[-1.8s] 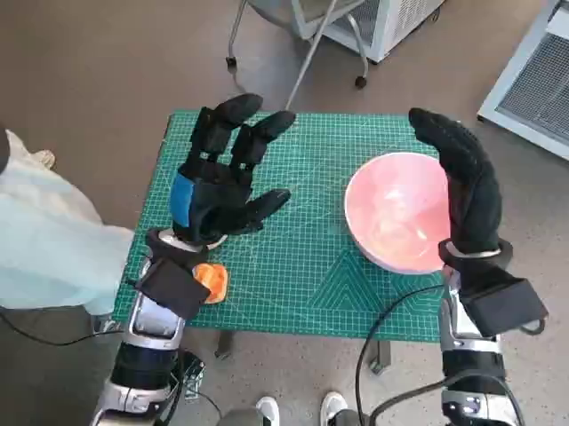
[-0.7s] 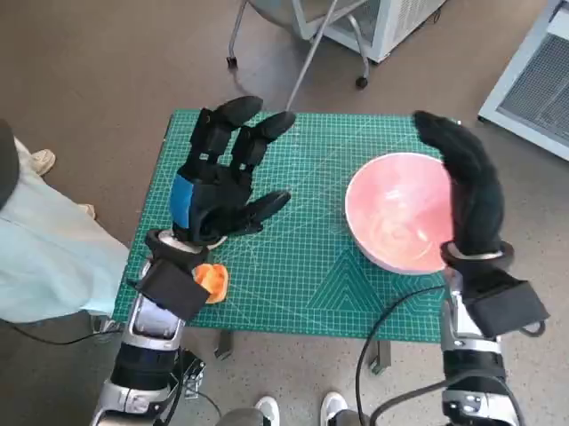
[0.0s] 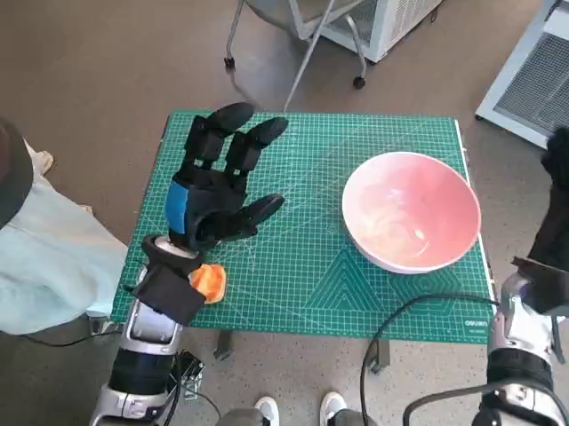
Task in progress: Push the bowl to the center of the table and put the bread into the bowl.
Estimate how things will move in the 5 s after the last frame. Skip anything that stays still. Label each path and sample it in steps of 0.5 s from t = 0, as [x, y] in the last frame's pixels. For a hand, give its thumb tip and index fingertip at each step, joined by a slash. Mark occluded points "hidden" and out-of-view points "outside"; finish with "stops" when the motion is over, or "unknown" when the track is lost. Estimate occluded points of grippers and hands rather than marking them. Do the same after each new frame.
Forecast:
pink bowl: [413, 213] [413, 213] [413, 213] [388, 212] [358, 209] [330, 206] [317, 206] stops
hand on the left: [283, 199]/[286, 122] [281, 198]/[284, 122] [274, 197]/[276, 123] [255, 200]/[253, 128] [238, 207]/[232, 136] [221, 214]/[212, 143] [192, 220]/[182, 148] [158, 236]/[155, 162] [162, 273]/[177, 200] [174, 305]/[205, 235] [180, 318]/[215, 251]
hand on the right: [567, 182]/[557, 132] [567, 186]/[549, 173] [536, 197]/[500, 183] [513, 182]/[473, 166] [482, 162]/[442, 149] [450, 142]/[411, 133] [437, 121]/[398, 109] [443, 106]/[398, 78] [444, 141]/[373, 98] [450, 151]/[374, 107] [450, 154]/[374, 109]

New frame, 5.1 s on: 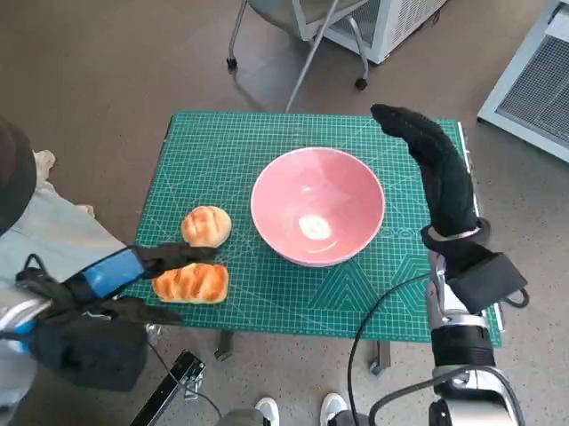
long bread loaf: [189, 282] [189, 282] [184, 290] [179, 297] [175, 304] [175, 304] [175, 304] [175, 304] [175, 304] [175, 304] [174, 298]
hand on the left: [181, 319]/[216, 253] [192, 319]/[227, 261] [190, 311]/[220, 268] [188, 303]/[213, 275] [187, 293]/[208, 278] [190, 278]/[213, 263] [185, 296]/[212, 259] [175, 335]/[207, 264] [178, 342]/[201, 261] [180, 345]/[195, 261] [178, 333]/[193, 262]
hand on the right: [450, 154]/[373, 109] [451, 158]/[374, 112] [449, 160]/[374, 114] [448, 163]/[373, 116] [448, 166]/[373, 119] [451, 171]/[376, 122] [453, 174]/[379, 124] stops

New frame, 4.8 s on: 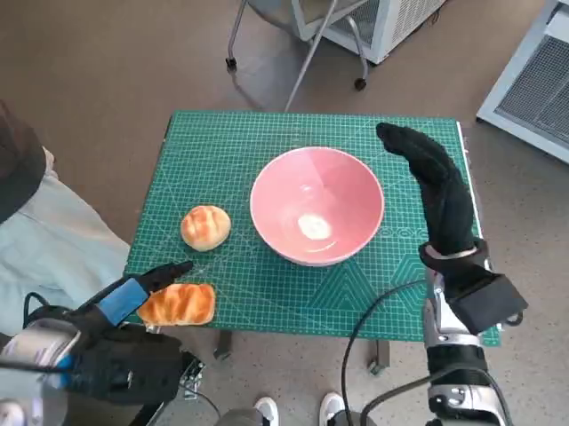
long bread loaf: [175, 304] [173, 289] [171, 280] [174, 264] [185, 224] [257, 181] [278, 190] [299, 198] [313, 205] [314, 210] [316, 215]
hand on the left: [180, 343]/[192, 264] [176, 318]/[195, 258] [173, 302]/[197, 259] [178, 288]/[205, 246] [195, 255]/[223, 199] [259, 214]/[297, 159] [273, 213]/[315, 169] [287, 211]/[333, 179] [285, 209]/[332, 178] [261, 205]/[304, 160] [237, 202]/[276, 143]
hand on the right: [453, 176]/[379, 127] [453, 176]/[378, 127] [454, 176]/[378, 128] [456, 176]/[379, 129] [457, 176]/[381, 128] [462, 173]/[388, 126] [479, 176]/[404, 127] [496, 180]/[420, 128] [506, 182]/[430, 129] stops

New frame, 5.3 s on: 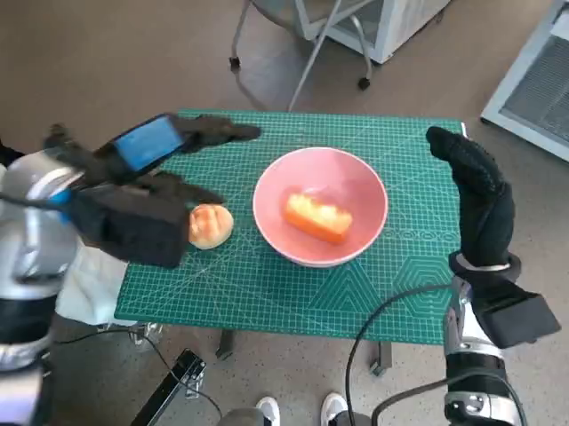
round bread bun: [205, 227] [205, 227] [205, 227] [205, 226] [205, 225] [207, 218] [209, 218] [240, 202] [279, 183] [311, 171] [322, 192]
hand on the left: [222, 200]/[260, 132] [202, 225]/[241, 158] [189, 239]/[228, 178] [188, 239]/[226, 188] [187, 238]/[223, 199] [191, 234]/[227, 201] [196, 232]/[231, 204] [224, 217]/[264, 187] [257, 198]/[304, 164] [286, 187]/[339, 150] [298, 209]/[349, 165]

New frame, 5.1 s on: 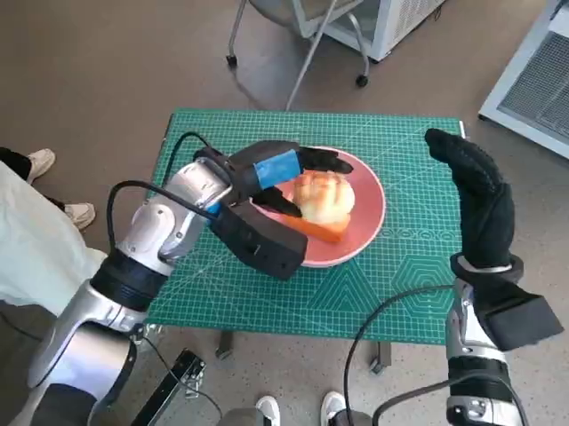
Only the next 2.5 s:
long bread loaf: [317, 217] [321, 206] [324, 201] stops
round bread bun: [324, 196] [321, 227] [318, 241] stops
hand on the left: [300, 214]/[351, 169] [302, 213]/[354, 162] [305, 209]/[356, 153] [299, 203]/[337, 135] [284, 195]/[302, 115] [273, 188]/[275, 99]
hand on the right: [506, 185]/[428, 133] [505, 185]/[427, 134] [503, 185]/[426, 134] [506, 177]/[428, 124] [512, 164]/[433, 107] [517, 154]/[437, 94]

